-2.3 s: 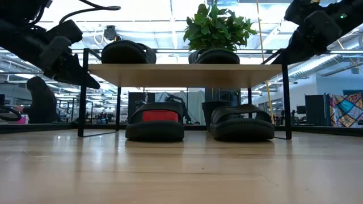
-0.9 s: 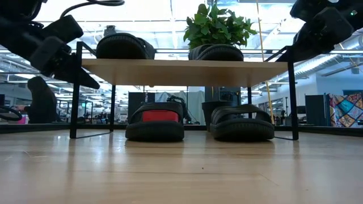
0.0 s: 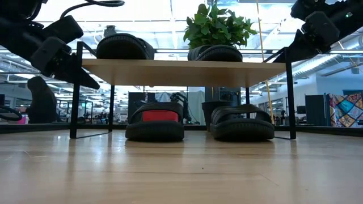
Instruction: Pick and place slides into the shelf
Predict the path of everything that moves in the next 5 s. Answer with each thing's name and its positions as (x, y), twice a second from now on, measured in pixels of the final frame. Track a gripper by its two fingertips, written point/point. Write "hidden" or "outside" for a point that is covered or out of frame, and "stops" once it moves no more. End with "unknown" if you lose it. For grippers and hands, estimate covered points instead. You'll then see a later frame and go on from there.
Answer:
robot's left gripper: (102, 87)/(102, 87) (101, 87)/(101, 87) (92, 94)/(92, 94) (87, 76)/(87, 76) (74, 8)/(74, 8) (79, 17)/(79, 17) (76, 33)/(76, 33) (76, 43)/(76, 43) (75, 42)/(75, 42) (74, 41)/(74, 41) (75, 49)/(75, 49)
robot's right gripper: (273, 62)/(273, 62) (275, 64)/(275, 64) (284, 69)/(284, 69) (288, 52)/(288, 52) outside (297, 11)/(297, 11) (298, 29)/(298, 29) (300, 34)/(300, 34) (299, 42)/(299, 42) (298, 41)/(298, 41) (297, 39)/(297, 39)

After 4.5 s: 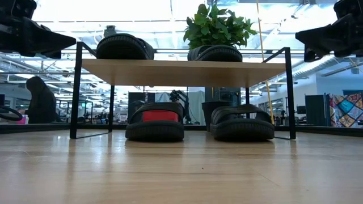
robot's left gripper: (74, 41)/(74, 41) (75, 49)/(75, 49) (76, 52)/(75, 52) stops

